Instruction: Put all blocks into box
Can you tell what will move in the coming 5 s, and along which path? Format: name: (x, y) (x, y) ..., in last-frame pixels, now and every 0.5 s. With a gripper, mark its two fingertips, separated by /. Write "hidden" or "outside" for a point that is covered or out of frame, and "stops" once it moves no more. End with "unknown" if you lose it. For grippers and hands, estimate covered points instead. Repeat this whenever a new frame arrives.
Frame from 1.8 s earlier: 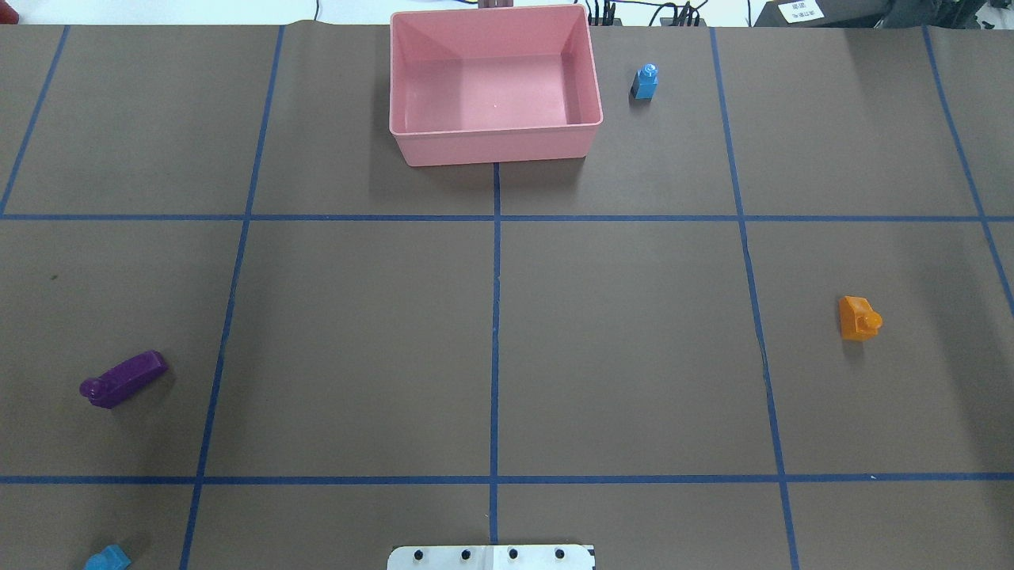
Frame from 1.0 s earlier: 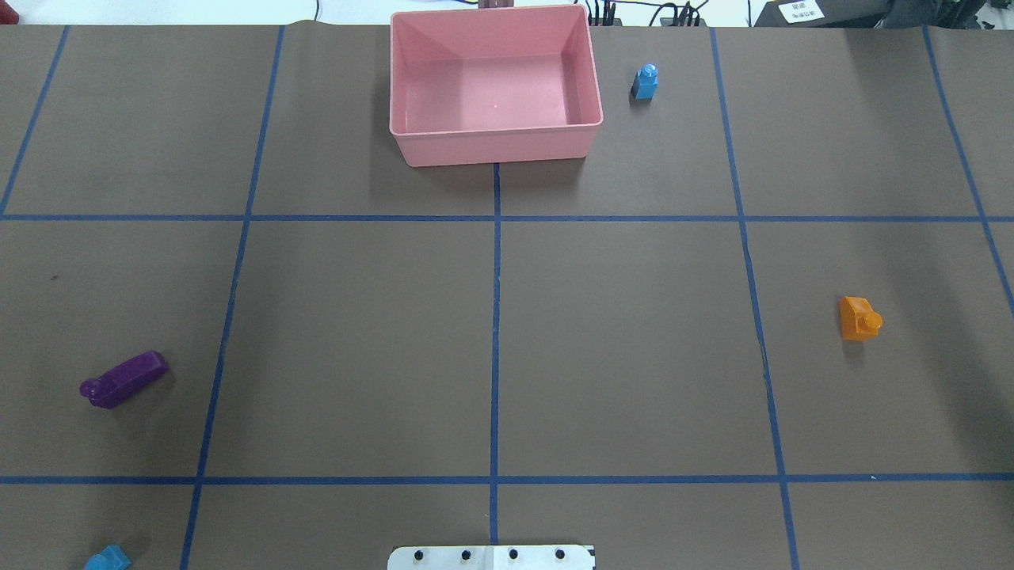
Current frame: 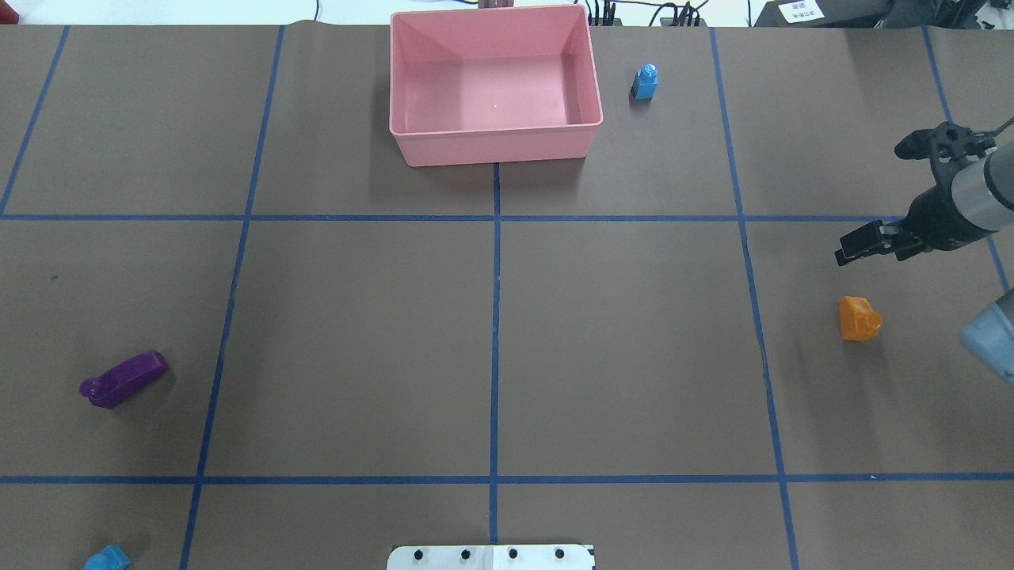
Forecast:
orange block: (859, 318) (859, 318) (859, 318) (857, 302) (852, 238) (847, 173) (778, 114) (715, 77) (666, 66) (621, 56) (580, 40)
robot's left gripper: outside outside outside outside outside (17, 260)/(60, 285) (80, 305)/(118, 340) (101, 338)/(138, 376) (99, 364)/(134, 401) (112, 385)/(138, 410) (127, 392)/(143, 403)
robot's right gripper: (839, 259)/(895, 254) (843, 304)/(897, 300) (831, 320)/(883, 316) (847, 320)/(871, 318) (877, 259)/(898, 259) (843, 184)/(863, 183) (755, 120)/(777, 119) (697, 84)/(720, 84) (642, 69)/(665, 69) (600, 61)/(624, 61) (562, 43)/(587, 43)

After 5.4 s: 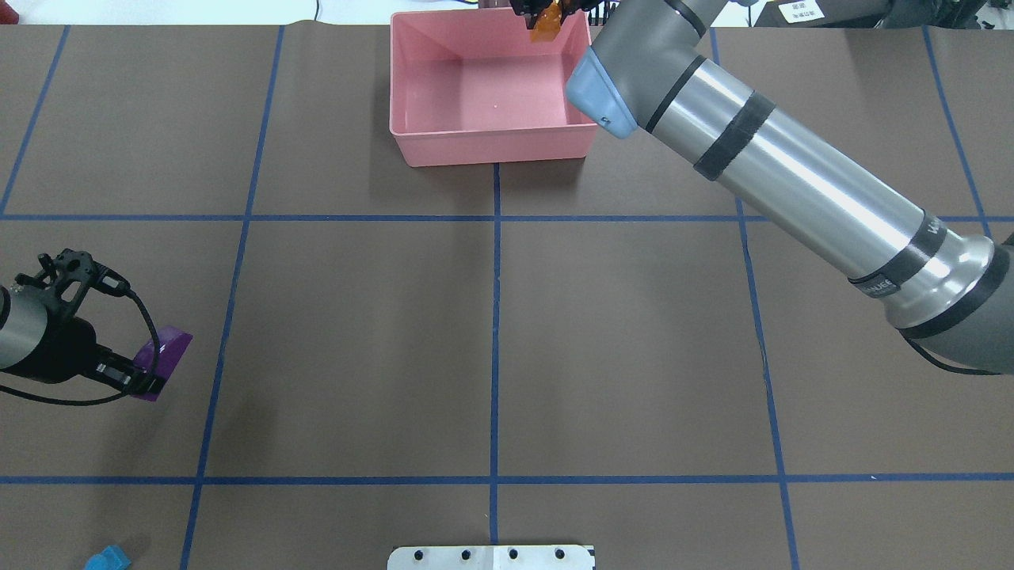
orange block: (547, 21) (516, 27) (497, 90) (497, 108) stops
purple block: (158, 363) (185, 288) (203, 233) (256, 151) (345, 65) (420, 15) (444, 17) (453, 33) (458, 61) (462, 94) (466, 104)
robot's left gripper: (144, 376)/(161, 386) (177, 302)/(197, 309) (193, 251)/(214, 257) (253, 170)/(276, 171) (343, 85)/(366, 80) (420, 13)/(442, 3) (444, 18)/(465, 9) (450, 43)/(470, 36) (448, 58)/(468, 52) (438, 73)/(476, 62) (431, 72)/(485, 57)
robot's right gripper: (530, 24)/(553, 22) (500, 28)/(522, 25) (485, 52)/(519, 45) (481, 22)/(540, 16) outside outside (738, 34)/(798, 13) (723, 61)/(776, 40) (665, 62)/(716, 48) (622, 68)/(673, 56) (630, 81)/(678, 69)

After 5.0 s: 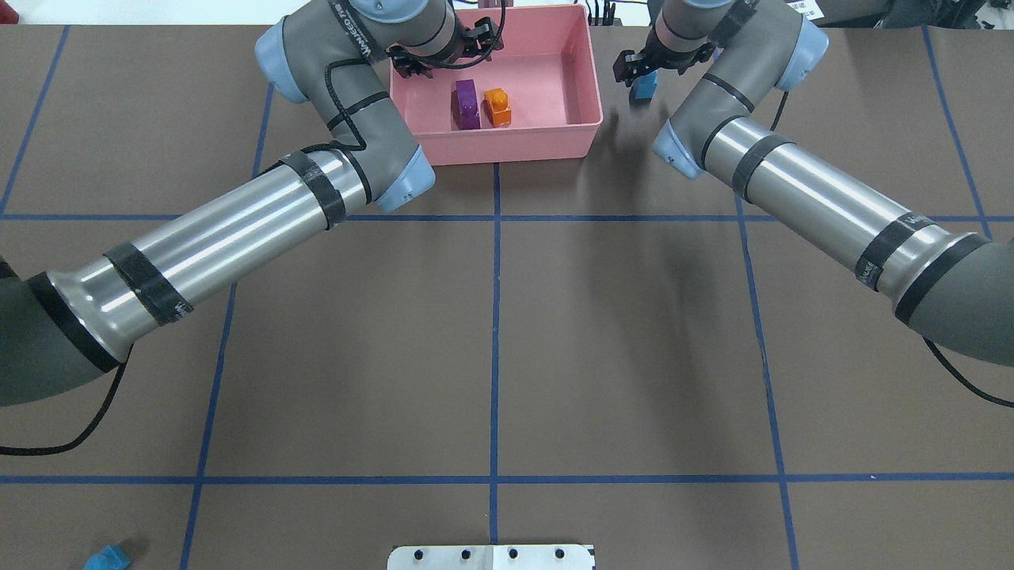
small blue block: (645, 82) (645, 82) (645, 82) (645, 82) (642, 74) (628, 53) (600, 30) (572, 7) (538, 48) (526, 87) (529, 93)
robot's left gripper: (431, 72)/(484, 57) (434, 70)/(488, 55) (437, 65)/(491, 50) (438, 64)/(492, 48) (441, 62)/(496, 46) (448, 59)/(504, 42) (427, 61)/(486, 44) (268, 120)/(335, 121) (115, 213)/(186, 228) (22, 286)/(95, 307) outside/(50, 415)
robot's right gripper: (629, 81)/(677, 69) (638, 86)/(682, 75) (637, 85)/(666, 78) (636, 90)/(666, 82) (638, 86)/(656, 81) (632, 36)/(651, 32) outside outside (527, 48)/(547, 44) (508, 53)/(554, 45) (506, 23)/(563, 21)

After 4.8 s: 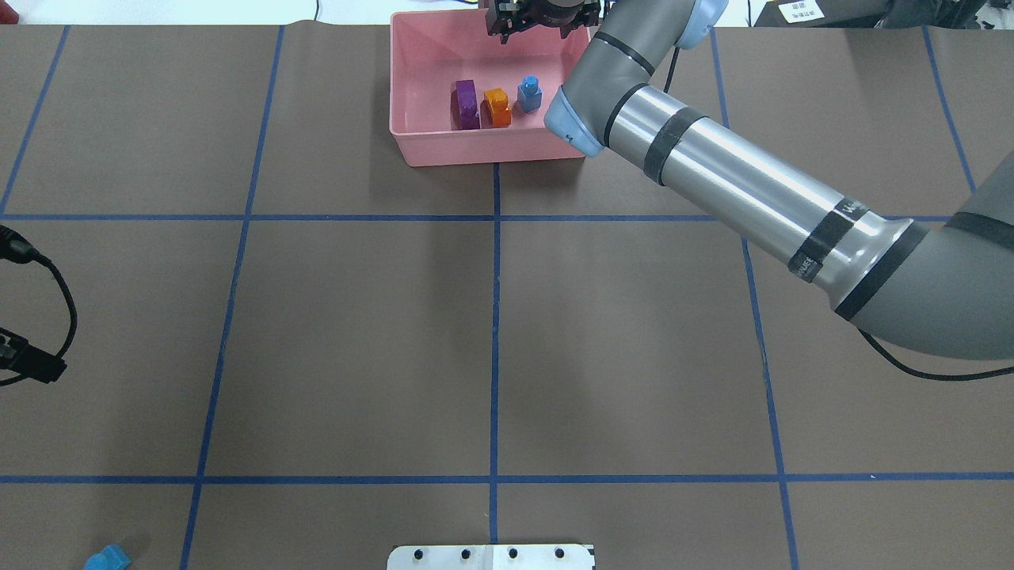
long blue block: (105, 564) (105, 564) (105, 564) (105, 564) (105, 564) (105, 564) (106, 564) (112, 566) (122, 567) (135, 567) (176, 514)
robot's left gripper: outside/(57, 375) outside/(50, 491) (23, 538)/outside outside (49, 568)/outside outside outside outside outside outside (166, 523)/(188, 534)
robot's right gripper: (505, 36)/(560, 31) (528, 9)/(592, 8) (641, 23)/(705, 22) (706, 43)/(767, 40) (757, 65)/(816, 66) (788, 70)/(845, 70) (797, 70)/(854, 70) (798, 69)/(856, 69) (808, 63)/(865, 63) (852, 70)/(908, 67) (946, 149)/(1002, 140)

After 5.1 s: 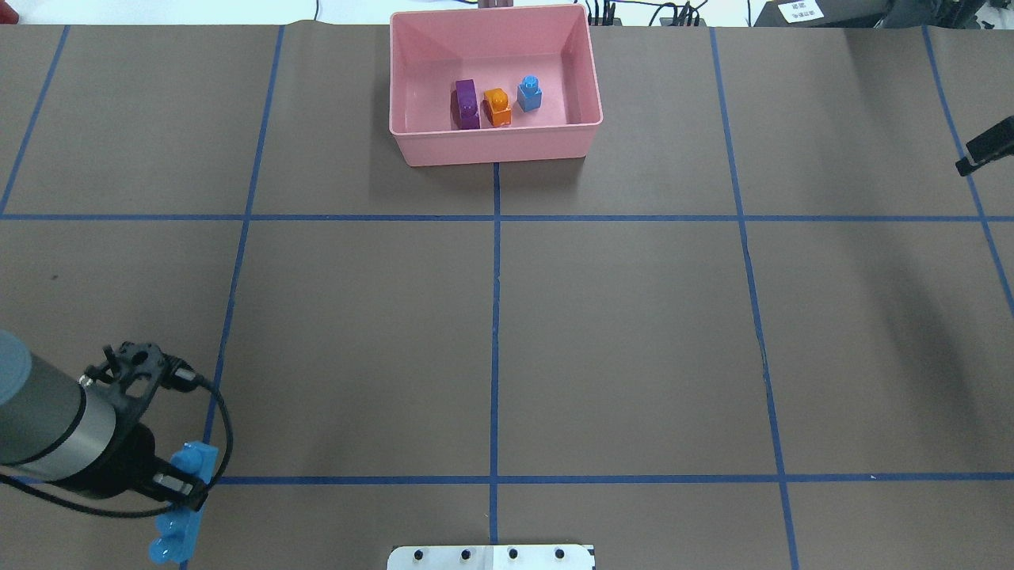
long blue block: (184, 503) (217, 366) (240, 229) (301, 160) (343, 128) (390, 93) (430, 57) (456, 36) (461, 40) (469, 47) (473, 47)
robot's left gripper: (177, 496)/(199, 506) (211, 369)/(234, 373) (234, 221)/(257, 221) (290, 148)/(313, 145) (318, 127)/(341, 124) (379, 74)/(403, 70) (423, 29)/(445, 25) (441, 17)/(463, 14) (446, 23)/(468, 19) (454, 31)/(475, 28) (459, 28)/(482, 26)
robot's right gripper: (963, 171)/outside outside outside outside outside outside outside outside outside outside outside

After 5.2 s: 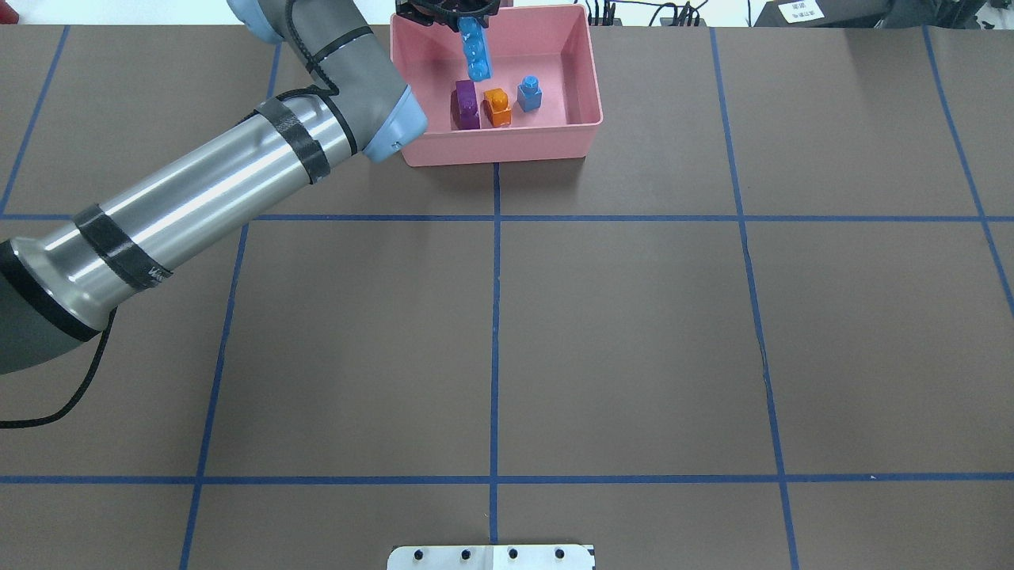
orange block: (497, 108) (518, 96) (520, 95) (520, 95) (520, 95) (519, 89) (519, 81) stops
small blue block: (529, 93) (554, 85) (558, 84) (558, 84) (558, 84) hidden hidden hidden (558, 84) stops
long blue block: (475, 47) (479, 109) stops
green block: hidden hidden hidden hidden (716, 6) (658, 43) (591, 85) (532, 122) stops
robot's left gripper: (457, 26)/(485, 22) (444, 12)/outside (368, 27)/(428, 13) (206, 58)/(269, 47) (55, 102)/(124, 106) outside/(45, 150) outside/(15, 150) outside/(23, 147) outside/(12, 147) outside outside
robot's right gripper: outside outside outside (1012, 31)/outside outside outside (507, 36)/(530, 32) (486, 12)/(547, 5) outside (794, 3)/outside (984, 91)/outside

